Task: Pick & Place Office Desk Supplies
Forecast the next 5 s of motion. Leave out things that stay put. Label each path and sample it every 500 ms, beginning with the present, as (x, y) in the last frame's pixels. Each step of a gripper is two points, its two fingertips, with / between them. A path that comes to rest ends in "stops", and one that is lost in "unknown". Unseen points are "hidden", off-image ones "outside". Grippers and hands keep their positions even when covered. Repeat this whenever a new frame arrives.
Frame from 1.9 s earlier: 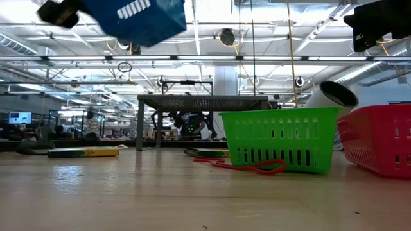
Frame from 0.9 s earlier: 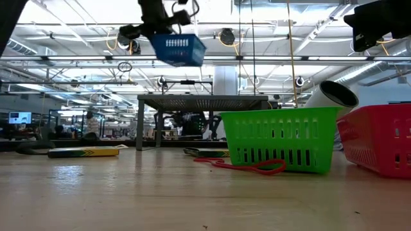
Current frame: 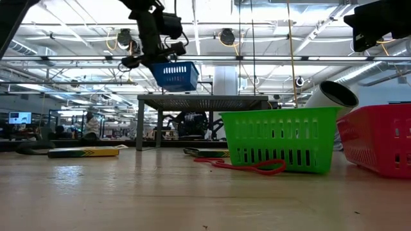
blue plastic basket: (175, 76) (169, 82) (167, 84) stops
robot's left gripper: (161, 84)/(161, 84) (154, 93)/(154, 93) (154, 95)/(155, 95) (153, 95)/(154, 95) (150, 96)/(156, 94) (148, 95)/(159, 91) (144, 81)/(157, 75) (145, 46)/(156, 37) (164, 4)/outside (186, 3)/outside (211, 8)/outside

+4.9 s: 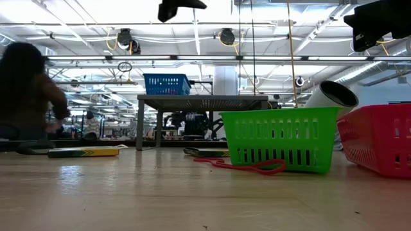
yellow Crayola crayon box: (85, 152) (85, 152) (85, 152) (85, 152) (85, 152) (85, 152) (85, 152) (81, 154) (77, 156) stops
robot's left gripper: (207, 5)/outside (227, 25)/(238, 4) (224, 43)/(239, 28) (189, 66)/(206, 57) (131, 97)/(146, 101) (109, 124)/(124, 127) (89, 141)/(103, 146) (100, 154)/(115, 155) (92, 145)/(108, 141) (139, 118)/(154, 108) (164, 105)/(163, 91)

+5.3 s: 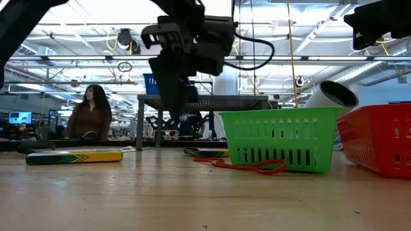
yellow Crayola crayon box: (76, 157) (76, 157) (76, 157) (76, 157) (66, 157) (60, 153) (114, 116) (197, 37) (244, 12) (271, 32) (298, 51)
robot's left gripper: (169, 119)/(162, 106) (149, 129)/(137, 117) (136, 141)/(122, 128) (129, 155)/(113, 142) (117, 159)/(100, 147) (99, 151)/(98, 151) (127, 99)/(127, 99) (190, 10)/(190, 10) (215, 4)/(215, 4) (250, 7)/(250, 7) (277, 31)/(277, 31)

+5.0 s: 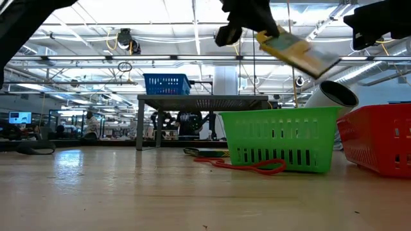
yellow Crayola crayon box: (298, 51) (280, 41) (275, 58) (264, 64) (259, 65) (284, 62) (291, 77) (283, 82) (284, 84) (293, 92) (299, 99)
green plastic basket: (281, 139) (281, 139) (281, 139) (281, 139) (281, 139) (281, 139) (281, 139) (281, 139) (281, 139) (285, 139) (301, 139)
robot's left gripper: (277, 31)/(277, 31) outside (253, 23)/(253, 23) (255, 36)/(255, 36) (250, 37)/(250, 37) (277, 32)/(277, 32) (276, 48)/(276, 48) (261, 48)/(261, 48) (275, 52)/(275, 52) (283, 63)/(285, 43) (289, 61)/(290, 36)

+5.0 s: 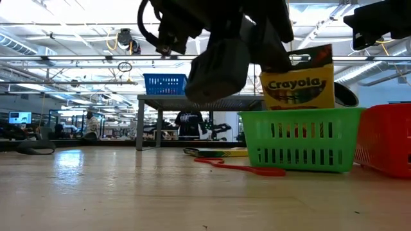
yellow Crayola crayon box: (299, 99) (293, 103) (298, 110) (307, 112) (301, 112) (296, 112) (294, 112) (298, 111) (296, 115) (285, 125) (283, 129)
robot's left gripper: (289, 61)/(290, 36) (281, 63)/(282, 38) (298, 65)/(300, 39) (312, 69)/(313, 32) (316, 63)/(315, 26) (293, 73)/(304, 39) (299, 76)/(311, 46) (303, 74)/(313, 46) (306, 70)/(311, 46) (256, 51)/(273, 33) (239, 27)/(260, 5)

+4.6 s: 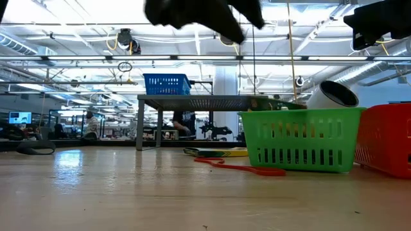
robot's left gripper: (247, 40)/(265, 25) (221, 34)/(245, 12) (170, 23)/outside (181, 12)/outside outside outside outside outside outside outside outside
robot's right gripper: (355, 13)/(346, 19) (355, 13)/(346, 19) (355, 13)/(346, 19) (355, 13)/(346, 19) (354, 15)/(346, 17) (354, 10)/(347, 9) outside/(332, 6) outside (237, 10)/(239, 22) (231, 73)/(236, 81) (231, 112)/(238, 117)

